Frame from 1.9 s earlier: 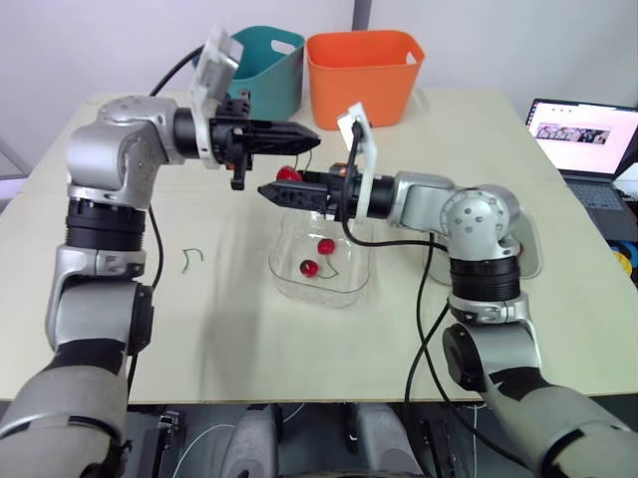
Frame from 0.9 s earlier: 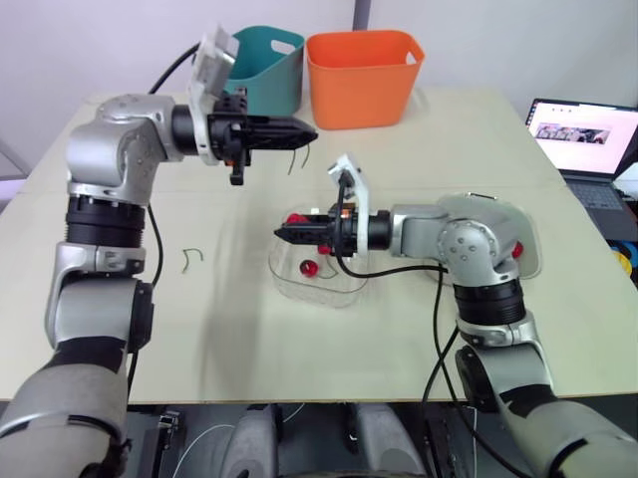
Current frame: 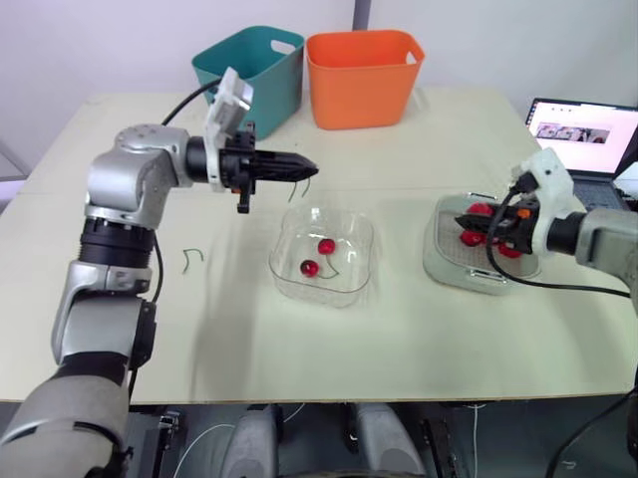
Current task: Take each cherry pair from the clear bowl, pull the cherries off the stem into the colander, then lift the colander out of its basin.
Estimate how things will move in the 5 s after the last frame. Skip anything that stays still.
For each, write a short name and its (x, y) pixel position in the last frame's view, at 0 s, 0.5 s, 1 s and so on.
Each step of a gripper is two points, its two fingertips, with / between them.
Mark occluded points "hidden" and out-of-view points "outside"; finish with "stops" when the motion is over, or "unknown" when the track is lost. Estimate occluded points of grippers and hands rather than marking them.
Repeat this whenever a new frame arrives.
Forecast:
red cherry: (480, 213) (491, 234) hidden hidden hidden hidden hidden hidden hidden hidden hidden
green forked stem: (300, 185) (298, 186) (242, 210) (183, 248) (174, 251) (189, 239) stops
dark red cherry: (309, 268) (309, 268) (307, 268) (309, 268) (311, 268) (311, 268) (308, 268) (304, 266) (309, 258) (314, 251) (318, 250)
red cherry: (472, 237) (455, 243) hidden hidden hidden (448, 242) (443, 241) stops
left gripper: (319, 170)/(317, 167) (317, 171)/(315, 168) (257, 195)/(254, 193) (193, 233)/(191, 231) (169, 249)/(159, 248) (173, 236)/(154, 215) (206, 248)/(193, 209) (250, 275)/(245, 228) stops
right gripper: (455, 219)/(469, 207) (443, 233)/(474, 212) (361, 233)/(384, 200) (310, 265)/(326, 221) (301, 286)/(315, 237) (320, 264)/(335, 221) (321, 258)/(334, 224) (308, 269)/(318, 241) (310, 263)/(316, 241) (311, 257)/(315, 242) (313, 251)/(316, 237)

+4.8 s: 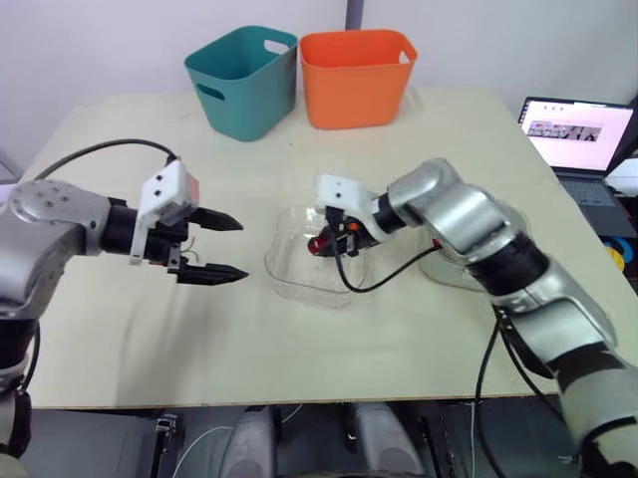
dark red cherry: (317, 246) (320, 256) (323, 266) (326, 274) (326, 274) (326, 275) (324, 278) (326, 280) (333, 278) (335, 277) (338, 258)
red cherry: (321, 244) (321, 245) (320, 245) (320, 246) (320, 246) (319, 247) (313, 253) (312, 254) (318, 251) (319, 252) (321, 247)
left gripper: (249, 275)/(244, 228) (251, 274)/(246, 227) (253, 273)/(249, 227) (256, 272)/(251, 227) (259, 275)/(254, 230) (262, 278)/(256, 233) (262, 276)/(256, 231) (263, 274)/(257, 229) (265, 272)/(258, 228) (265, 271)/(257, 226) (259, 261)/(251, 217)
right gripper: (312, 253)/(314, 242) (315, 247)/(318, 229) (318, 241)/(322, 216) (320, 238)/(324, 210) (314, 250)/(320, 229) (309, 261)/(315, 245) (305, 269)/(311, 246) (311, 275)/(317, 246) (330, 277)/(333, 248) (331, 284)/(330, 266) (335, 266)/(331, 255)

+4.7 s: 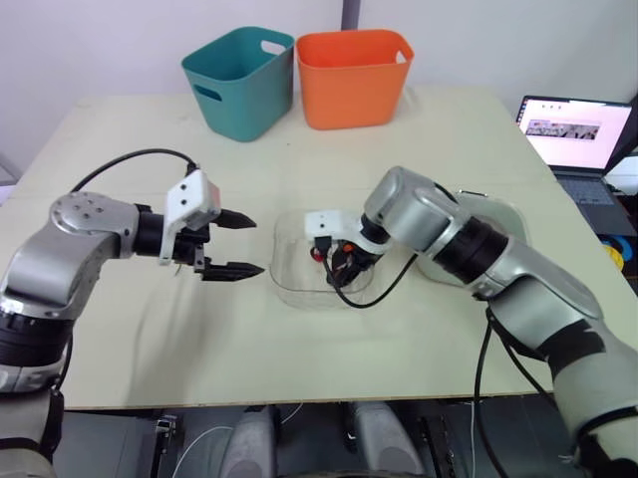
dark red cherry: (336, 277) (340, 246) (319, 164) (299, 139) (296, 139) (293, 138) (291, 137) (291, 131) (298, 128) (308, 138) (311, 142)
red cherry: (319, 253) (323, 243) (293, 169) (269, 142) (267, 141) (264, 140) (260, 139) (250, 133) (250, 130) (262, 140) (268, 144)
green forked stem: hidden hidden (312, 144) (287, 107) (285, 105) (284, 104) (282, 103) (277, 99) (280, 100) (291, 113) (296, 115)
left gripper: (265, 270)/(257, 225) (255, 255)/(247, 211) (261, 157)/(253, 121) (275, 91)/(272, 76) (279, 90)/(280, 78) (284, 88)/(287, 81) (287, 87)/(293, 83) (282, 82)/(285, 78) (286, 83)/(285, 79) (300, 98)/(299, 94) (307, 101)/(305, 97)
right gripper: (331, 287)/(329, 273) (337, 253)/(333, 243) (317, 178)/(318, 151) (302, 157)/(294, 128) (299, 157)/(291, 127) (296, 156)/(287, 126) (294, 155)/(284, 125) (309, 158)/(311, 111) (316, 162)/(333, 113) (289, 153)/(301, 143) (284, 142)/(296, 136)

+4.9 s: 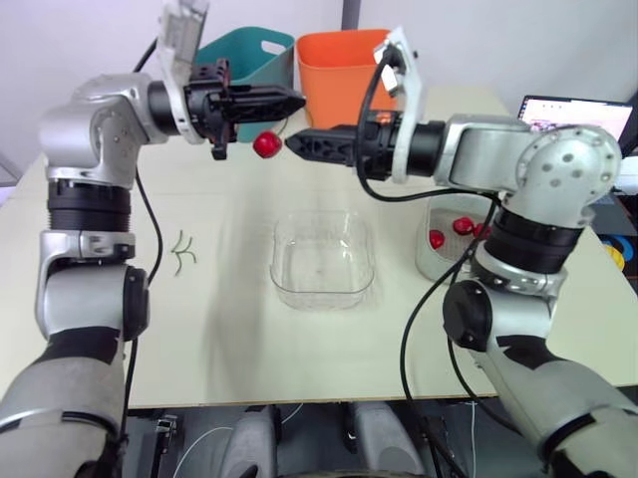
dark red cherry: (311, 141) (313, 142) (319, 170) (360, 164) (485, 212) (474, 244) (460, 255) (459, 253) (457, 250) hidden hidden
red cherry: (267, 144) (270, 143) (266, 132) (261, 150) (258, 177) (260, 181) (260, 167) (262, 149) (266, 156) (273, 157) (280, 173)
green forked stem: (295, 116) (299, 114) (292, 105) (288, 128) (284, 161) (286, 165) (288, 147) (293, 123) (296, 130) stops
left gripper: (306, 102)/(304, 98) (309, 99)/(307, 96) (303, 88)/(302, 85) (297, 113)/(296, 110) (293, 147)/(291, 144) (296, 153)/(294, 150) (297, 133)/(295, 130) (301, 106)/(300, 102) (305, 113)/(303, 110) (311, 114)/(309, 111) (308, 110)/(306, 106)
right gripper: (284, 141)/(296, 135) (285, 143)/(296, 137) (292, 173)/(303, 166) (333, 167)/(344, 162) (460, 212)/(473, 206) (457, 222)/(479, 213) (397, 192)/(425, 180) (296, 170)/(316, 160) (252, 156)/(272, 149) (247, 157)/(260, 152) (256, 176)/(267, 170)

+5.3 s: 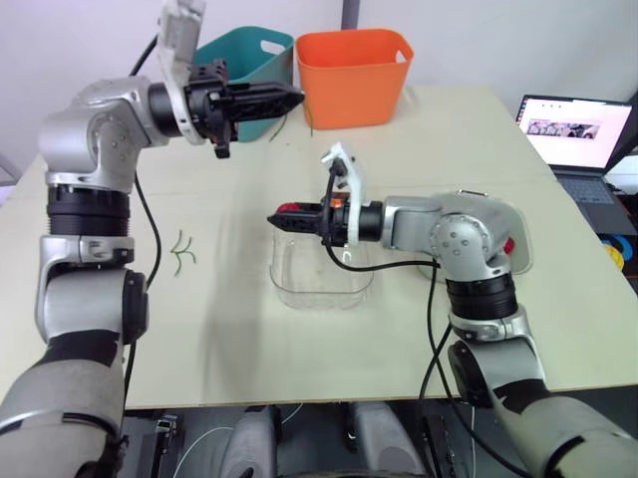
red cherry: hidden (466, 226) (468, 226) (470, 226) hidden hidden hidden (478, 230) (474, 229) stops
red cherry: (289, 212) (387, 164) (447, 221) (485, 256) (492, 259) hidden hidden (497, 256) (493, 253) stops
green forked stem: (293, 117) (278, 151) (274, 169) (249, 194) (195, 228) (169, 256) (161, 280) (162, 283) stops
pale green colander: (474, 241) (477, 242) (478, 243) stops
red cherry: hidden (485, 232) (488, 233) (489, 233) hidden hidden hidden (498, 239) (494, 237) stops
red cherry: (504, 244) (505, 245) (507, 246) (508, 246) hidden hidden hidden (516, 253) (512, 251) (509, 249) hidden
left gripper: (305, 98)/(303, 94) (291, 134)/(289, 131) (288, 155)/(286, 153) (263, 180)/(261, 178) (205, 213)/(203, 211) (168, 236)/(160, 231) (145, 253)/(127, 244) (203, 229)/(187, 202) (234, 214)/(221, 178) (273, 259)/(276, 207) (302, 307)/(320, 243)
right gripper: (266, 219)/(277, 211) (361, 171)/(375, 162) (431, 218)/(453, 203) (429, 248)/(454, 225) (319, 253)/(338, 217) (279, 257)/(295, 217) (287, 261)/(303, 221) (412, 215)/(439, 182) (512, 207)/(547, 175) (503, 268)/(519, 224) (480, 299)/(481, 258)

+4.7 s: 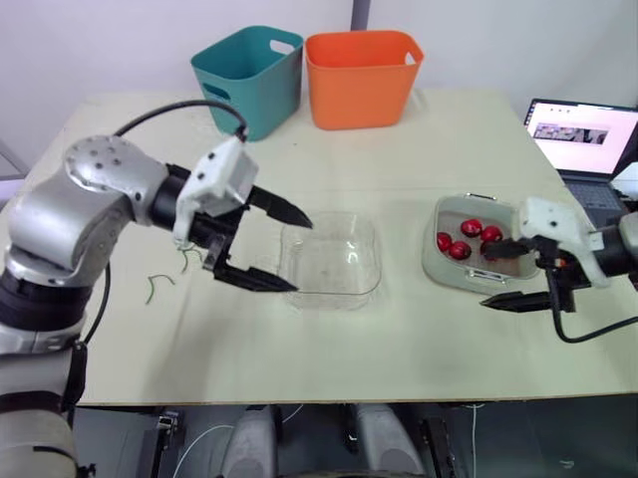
red cherry: (472, 228) (472, 228) (473, 228) (474, 228) (477, 224) (490, 215) (492, 207) (487, 190) (460, 136) (392, 162) (380, 187)
dark red cherry: (460, 251) (460, 251) (461, 251) (462, 249) (465, 241) (477, 231) (480, 224) (475, 207) (451, 151) (379, 177) (366, 204)
red cherry: (490, 251) (490, 251) (490, 251) (490, 251) (493, 246) (506, 239) (509, 232) (504, 215) (480, 162) (404, 181) (387, 205)
pale green colander: (481, 244) (481, 244) (482, 244) (483, 242) (487, 234) (499, 223) (502, 215) (498, 196) (470, 136) (394, 161) (380, 186)
red cherry: (444, 242) (444, 242) (445, 242) (446, 241) (450, 235) (462, 225) (465, 218) (466, 212) hidden hidden (351, 200)
red cherry: (491, 235) (491, 235) (493, 235) (494, 236) (498, 232) (512, 223) (514, 215) (509, 199) (480, 145) (413, 156) hidden
red cherry: (509, 249) hidden hidden hidden (510, 246) (526, 238) (530, 230) (530, 224) hidden hidden hidden
left gripper: (298, 289)/(312, 226) (305, 320)/(325, 254) (307, 318)/(326, 253) (308, 310)/(325, 246) (308, 296)/(322, 234) (306, 275)/(316, 217) (307, 260)/(312, 205) (303, 243)/(304, 191) (285, 214)/(277, 167) (278, 211)/(266, 167) (274, 221)/(261, 177)
right gripper: (480, 303)/(481, 250) (480, 297)/(480, 264) (474, 292)/(477, 268) (477, 281)/(480, 269) (485, 274)/(488, 262) (501, 265)/(506, 252) (506, 258)/(511, 244) (501, 241)/(507, 227) (471, 181)/(476, 166) (391, 196)/(394, 184) (376, 218)/(378, 207)

